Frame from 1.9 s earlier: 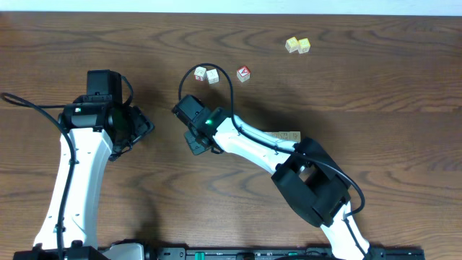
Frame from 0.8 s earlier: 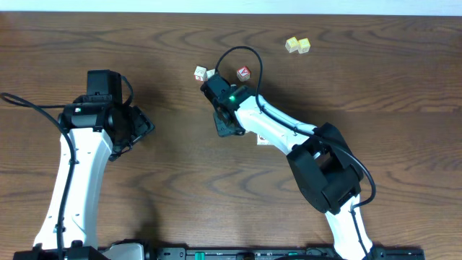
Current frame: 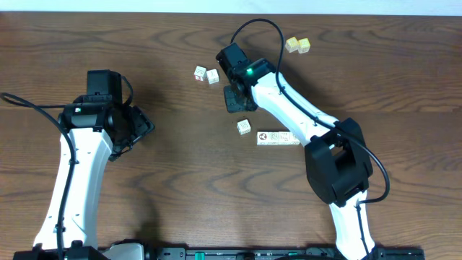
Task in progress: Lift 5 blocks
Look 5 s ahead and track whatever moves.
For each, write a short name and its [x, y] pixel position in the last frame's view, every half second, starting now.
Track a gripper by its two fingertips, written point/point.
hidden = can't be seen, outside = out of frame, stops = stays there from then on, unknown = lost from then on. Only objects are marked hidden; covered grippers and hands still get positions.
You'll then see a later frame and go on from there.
white picture block: [244, 127] [244, 128] [244, 131] [245, 133] [245, 133] [247, 134] [248, 134] [249, 136] [250, 139] stops
robot's right gripper: [242, 103]/[242, 103] [244, 115]/[244, 115] [249, 123]/[249, 123] [241, 114]/[241, 114] [234, 128]/[234, 128] [239, 134]/[239, 134] [241, 118]/[241, 118] [246, 127]/[246, 127] [248, 130]/[248, 130] [245, 134]/[245, 134] [236, 138]/[236, 138]

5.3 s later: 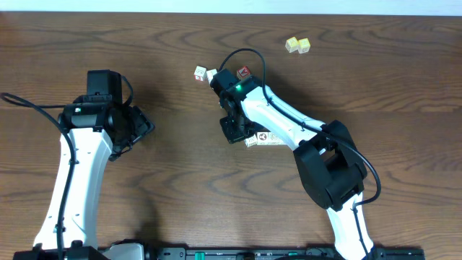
robot's right gripper: [240, 138]/[240, 138] [240, 134]/[240, 134] [243, 132]/[243, 132] [243, 132]/[243, 132] [243, 125]/[243, 125] [282, 81]/[282, 81] [346, 73]/[346, 73] [314, 124]/[314, 124] [306, 141]/[306, 141] stops

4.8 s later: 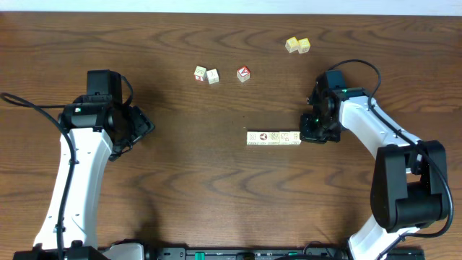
robot's left gripper: [121, 146]/[144, 127] [121, 145]/[144, 127] [121, 145]/[144, 127] [121, 146]/[144, 127] [121, 146]/[144, 127] [121, 146]/[144, 127] [121, 145]/[144, 127] [121, 143]/[144, 125] [162, 137]/[175, 130] [187, 128]/[188, 128] [220, 134]/[221, 133]
robot's right gripper: [306, 139]/[306, 139] [305, 139]/[305, 139] [304, 139]/[304, 139] [302, 139]/[302, 139] [302, 139]/[302, 139] [302, 139]/[302, 139] [311, 132]/[329, 137] [303, 131]/[333, 138] [304, 132]/[332, 138] [325, 138]/[325, 138] [318, 138]/[318, 138]

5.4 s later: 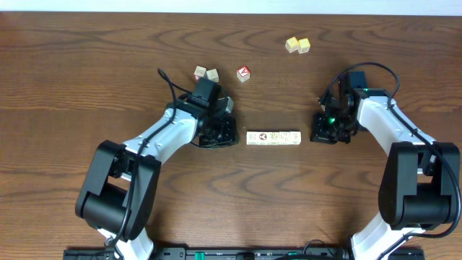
robot's left gripper: [236, 141]/[237, 141] [239, 137]/[240, 137] [240, 136]/[241, 135] [242, 139]/[243, 139] [242, 137]/[243, 136] [243, 137]/[244, 137] stops
robot's right gripper: [311, 139]/[311, 139] [306, 139]/[306, 139] [305, 140]/[305, 140] [305, 139]/[305, 139] [304, 138]/[304, 138] [299, 138]/[299, 138] stops

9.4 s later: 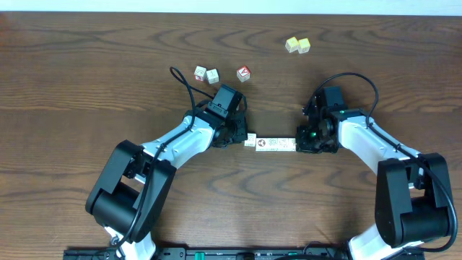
robot's left gripper: [240, 134]/[241, 134] [240, 133]/[241, 133] [241, 124]/[242, 123] [251, 127]/[252, 127] [249, 130]/[249, 130] [248, 131]/[249, 131] [251, 126]/[252, 126] [252, 131]/[253, 131] [253, 133]/[254, 133] stops

